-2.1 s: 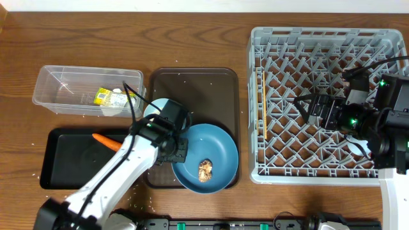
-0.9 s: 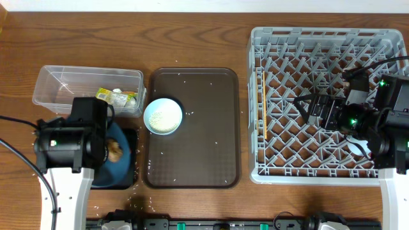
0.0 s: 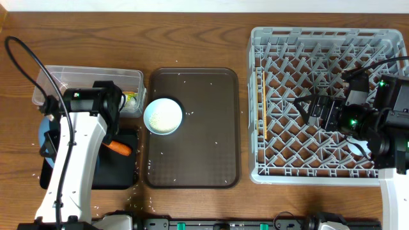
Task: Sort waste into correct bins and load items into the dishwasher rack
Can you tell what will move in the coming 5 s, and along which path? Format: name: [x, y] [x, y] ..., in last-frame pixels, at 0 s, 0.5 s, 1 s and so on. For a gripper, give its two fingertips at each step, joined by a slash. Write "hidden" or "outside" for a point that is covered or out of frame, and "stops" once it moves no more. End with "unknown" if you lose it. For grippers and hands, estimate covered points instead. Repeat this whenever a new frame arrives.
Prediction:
large blue plate: [69, 144] [68, 142] [67, 144] [137, 110] [205, 107] [224, 107] [225, 108] [233, 102] [305, 72] [378, 52] [392, 55]
robot's left gripper: [46, 153]/[47, 153] [45, 148]/[45, 148] [43, 153]/[44, 152] [100, 116]/[101, 116] [166, 96]/[167, 96] [186, 91]/[186, 91] [188, 91]/[189, 92] [172, 84]/[209, 96] [166, 84]/[204, 97] [164, 89]/[202, 102] [163, 92]/[201, 105]
robot's right gripper: [297, 101]/[326, 105] [297, 102]/[326, 106] [297, 102]/[326, 106] [292, 102]/[320, 103] [257, 110]/[277, 99] [242, 104]/[256, 96] [253, 96]/[254, 95] [266, 91]/[266, 91] [349, 79]/[349, 79] outside outside

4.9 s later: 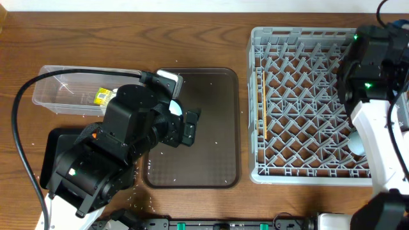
large blue plate: [393, 54] [387, 63] [387, 61] [384, 66] [369, 71] [358, 74] [348, 78] [335, 83] [330, 85] stops
robot's left gripper: [163, 92]/[201, 105] [163, 94]/[201, 106] [162, 96]/[200, 109] [162, 96]/[200, 109] [162, 98]/[199, 111] [161, 98]/[199, 111] [161, 99]/[199, 112] [150, 105]/[189, 118] [134, 117]/[171, 116] [155, 119]/[182, 121] [142, 126]/[164, 124]
robot's right gripper: outside outside outside outside [375, 63]/[405, 52] [331, 68]/[361, 54] [317, 67]/[349, 55] [290, 76]/[326, 69] [257, 101]/[286, 91] [268, 98]/[299, 103] [273, 99]/[304, 107]

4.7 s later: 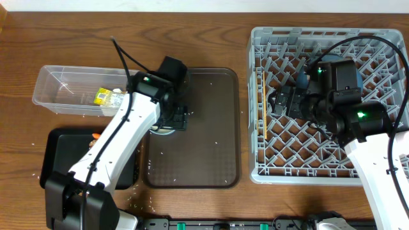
small light blue bowl: [163, 116] [163, 116] [169, 118] [183, 124] [189, 126] [189, 126] [191, 121] [192, 123] [193, 123] [167, 127] [114, 136]
white rice: [164, 119] [164, 119] [170, 121] [183, 126] [189, 128] [189, 128] [191, 124] [192, 126] [193, 125] [167, 129] hidden
robot's left gripper: [157, 120]/[181, 122] [142, 124]/[161, 121] [146, 129]/[161, 127] [171, 134]/[186, 135] [163, 126]/[179, 126] [170, 126]/[178, 126] [177, 120]/[177, 120] [179, 124]/[180, 124] [180, 124]/[181, 124] [153, 117]/[154, 117] [83, 138]/[84, 138]

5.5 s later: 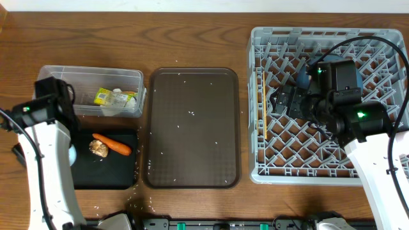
small light blue bowl: [56, 152] [51, 156] hidden [56, 157] [62, 156] [65, 155] [65, 156] [66, 156] [67, 156] [66, 156] hidden
robot's left gripper: [26, 166]/[27, 166] [25, 173]/[25, 173] [26, 174]/[27, 174] [27, 170]/[28, 170] [29, 155]/[30, 155] [30, 152]/[31, 152] [39, 155]/[40, 155] [40, 154]/[41, 154] [39, 152]/[40, 152] [37, 149]/[38, 149] [40, 143]/[41, 143]

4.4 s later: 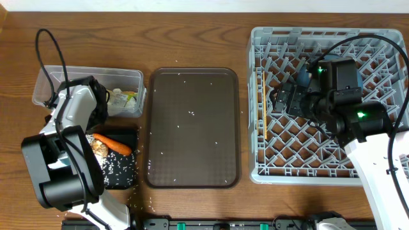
small light blue bowl: [66, 156] hidden hidden [147, 96] [188, 101] [203, 102] [213, 99] [246, 97] [277, 91] [285, 96] hidden
robot's left gripper: [40, 151]/[40, 151] [42, 145]/[43, 145] [55, 129]/[56, 129] [131, 83]/[132, 83] [159, 88]/[160, 89] [180, 89]/[181, 89] [185, 87]/[205, 93] [159, 80]/[200, 95] [40, 108]/[97, 102] [38, 131]/[94, 126] [44, 150]/[99, 147]
robot's right gripper: [272, 95]/[304, 103] [272, 94]/[304, 102] [270, 96]/[301, 103] [246, 87]/[267, 87] [208, 112]/[226, 102] [215, 98]/[221, 96] [223, 89]/[223, 89] [265, 95]/[265, 95] [314, 86]/[314, 86] [303, 88]/[303, 88] [295, 72]/[295, 72]

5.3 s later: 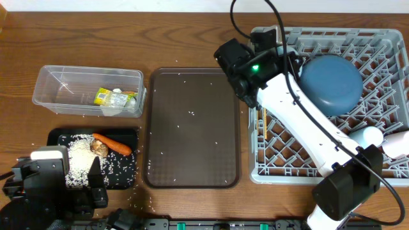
small light blue bowl: [282, 66] [250, 53] [223, 43] [232, 56] [255, 67] [277, 80] [289, 89] hidden [278, 78] [280, 78] [283, 81]
robot's right gripper: [302, 59]/[302, 59] [275, 47]/[275, 47] [238, 32]/[238, 32] [244, 42]/[244, 42] [282, 47]/[282, 47] [297, 77]/[297, 77] [311, 76]/[311, 76] [288, 71]/[288, 71] [294, 74]/[294, 74] [297, 70]/[297, 70] [303, 73]/[303, 73]

